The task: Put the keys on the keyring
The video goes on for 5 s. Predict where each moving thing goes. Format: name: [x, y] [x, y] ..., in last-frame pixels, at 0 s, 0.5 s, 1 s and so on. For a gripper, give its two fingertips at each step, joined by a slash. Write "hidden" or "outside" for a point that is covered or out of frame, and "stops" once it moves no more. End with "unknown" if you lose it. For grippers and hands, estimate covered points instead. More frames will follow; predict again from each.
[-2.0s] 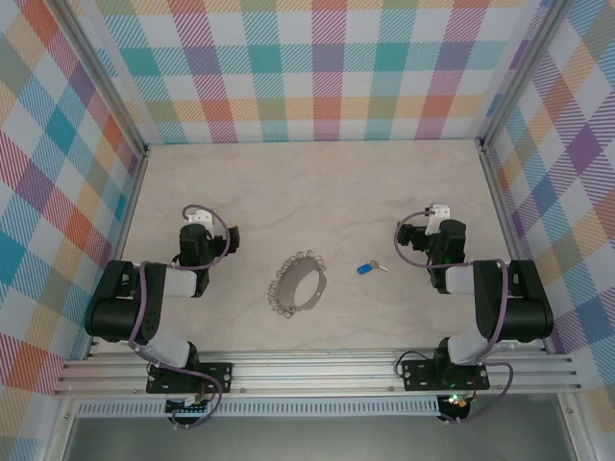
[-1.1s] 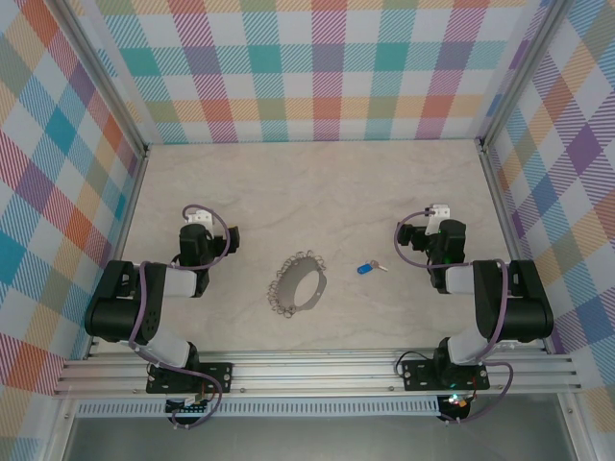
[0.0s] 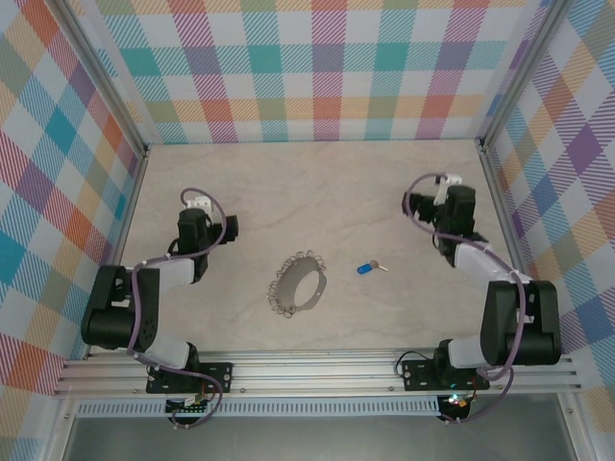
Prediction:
metal key organizer plate with rings: [299, 284] [299, 284] [299, 284] [300, 280] [301, 276] [300, 266] [300, 268] [300, 268] [299, 265] stops
robot's left gripper: [196, 220]/[228, 218] [210, 217]/[242, 207] [255, 252]/[286, 241] [288, 271]/[319, 264] [294, 266]/[325, 262] [305, 223]/[335, 221] [287, 248]/[317, 239] [285, 260]/[314, 251] [287, 243]/[315, 236] [290, 217]/[319, 209] [270, 224]/[299, 211]
robot's right gripper: [411, 195]/[443, 199] [368, 208]/[393, 216] [342, 255]/[367, 260] [348, 252]/[374, 258] [354, 254]/[382, 260] [349, 261]/[371, 266] [334, 260]/[354, 264] [332, 260]/[352, 264] [329, 261]/[350, 265] [321, 259]/[340, 261] [316, 258]/[334, 259]

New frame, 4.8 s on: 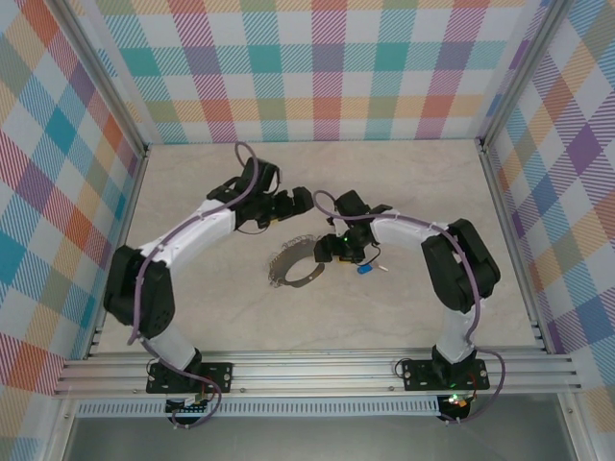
robot's left gripper: [279, 216]/[308, 205] [265, 228]/[294, 214] [264, 230]/[292, 216] [264, 230]/[293, 216] [264, 230]/[292, 216] [262, 231]/[291, 216] [258, 233]/[287, 218] stops
robot's right gripper: [318, 261]/[337, 261] [310, 257]/[328, 258] [304, 249]/[322, 249] [311, 256]/[328, 255] [312, 261]/[326, 257] [311, 259]/[323, 252] [314, 260]/[325, 254] [318, 256]/[327, 251] [323, 254]/[325, 252] [323, 256]/[323, 256] [320, 269]/[323, 268]

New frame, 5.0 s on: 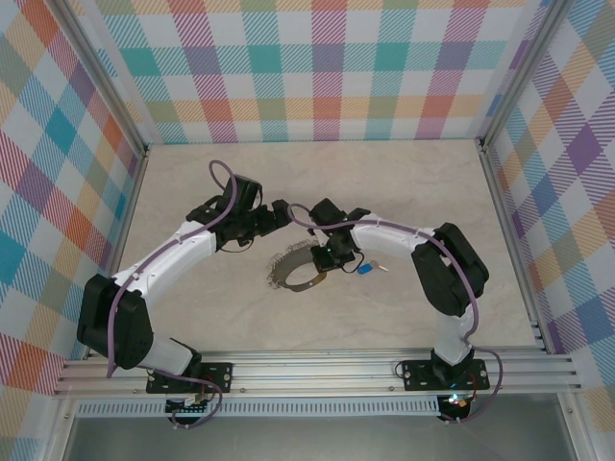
robot's left gripper: [257, 231]/[287, 216] [258, 239]/[287, 224] [280, 259]/[309, 245] [284, 266]/[312, 254] [281, 255]/[309, 245] [282, 235]/[311, 226] [260, 232]/[287, 217] [253, 239]/[280, 223] [280, 247]/[307, 247] [312, 263]/[325, 272] [321, 264]/[330, 272]
robot's right gripper: [320, 269]/[323, 268] [322, 273]/[339, 270] [338, 256]/[363, 257] [346, 235]/[378, 242] [346, 244]/[376, 254] [328, 262]/[354, 264] [321, 270]/[340, 270] [317, 265]/[333, 267] [343, 243]/[368, 250] [365, 261]/[395, 274] [371, 265]/[401, 279]

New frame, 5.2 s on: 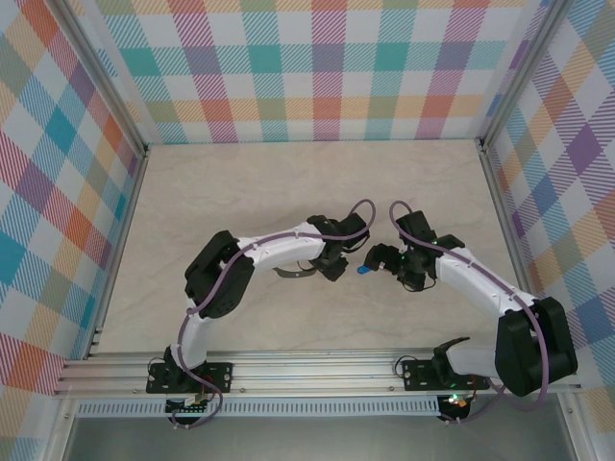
metal key organizer plate with rings: [299, 256] [299, 256] [300, 256] [300, 256] [299, 260] [317, 248] [346, 214] [345, 188] [336, 169] [334, 164] [344, 162]
robot's left gripper: [323, 264]/[331, 272] [322, 264]/[329, 271] [320, 263]/[326, 269] [321, 257]/[326, 262] [323, 258]/[325, 260] [334, 239]/[334, 239] [345, 184]/[345, 184] [351, 153]/[351, 153] [349, 126]/[350, 126] [344, 117]/[344, 117] [347, 119]/[347, 120]
robot's right gripper: [371, 265]/[401, 280] [371, 265]/[401, 280] [371, 266]/[401, 281] [371, 267]/[401, 282] [371, 266]/[401, 280] [366, 241]/[395, 257] [370, 188]/[397, 208] [374, 150]/[395, 172] [371, 131]/[386, 150] [373, 123]/[380, 126] [358, 119]/[360, 119]

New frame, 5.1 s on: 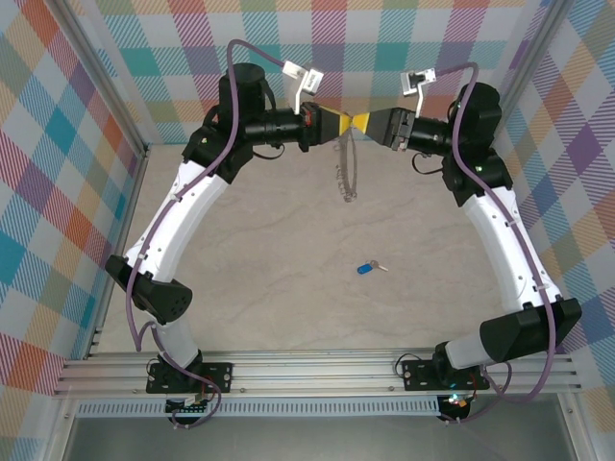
metal key organizer plate with rings: [347, 161] [359, 162] [344, 166] [341, 163] [346, 163] [351, 164] [339, 155] [349, 146] [365, 138] [357, 133] [360, 136]
robot's left gripper: [347, 120]/[348, 120] [348, 119]/[348, 120] [348, 119]/[348, 119] [348, 119]/[348, 119] [347, 118]/[347, 118] [347, 118]/[347, 118] [337, 106]/[347, 111] [336, 95]/[345, 92] [348, 86]/[352, 82] [360, 94]/[363, 90] [363, 96]/[367, 93]
robot's right gripper: [356, 120]/[357, 120] [358, 122]/[362, 122] [360, 121]/[363, 121] [354, 121]/[356, 121] [350, 121]/[352, 121] [346, 122]/[347, 122] [350, 122]/[350, 122] [363, 110]/[363, 110] [372, 92]/[372, 92] stops

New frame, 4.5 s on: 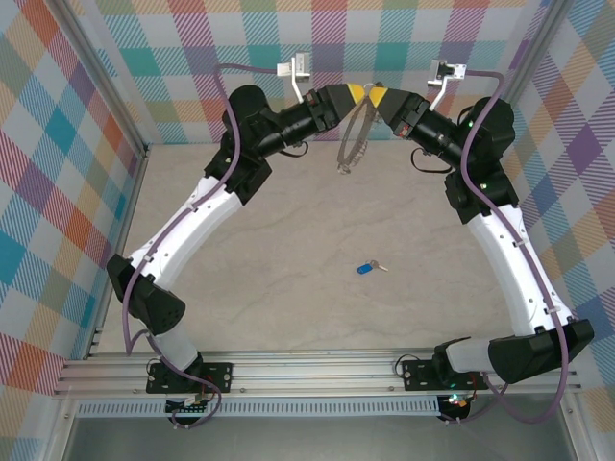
metal key organizer plate with rings: [357, 133] [360, 136] [362, 138] [357, 136] [363, 142] [358, 144] [354, 145] [352, 145] stops
robot's left gripper: [360, 94]/[363, 91] [363, 96]/[367, 93] [363, 95]/[366, 93] [366, 94]/[367, 93] [364, 109]/[364, 109] [358, 119]/[358, 119] [351, 106]/[351, 106] [347, 98]/[348, 98] [348, 97]/[348, 96] stops
robot's right gripper: [372, 92]/[372, 92] [371, 93]/[371, 93] [369, 96]/[369, 96] [368, 98]/[368, 98] [381, 97]/[390, 103] [375, 115]/[380, 118] [375, 120]/[379, 123] [363, 109]/[366, 112] [360, 100]/[362, 103] [355, 100]/[358, 103] [349, 97]/[350, 99]

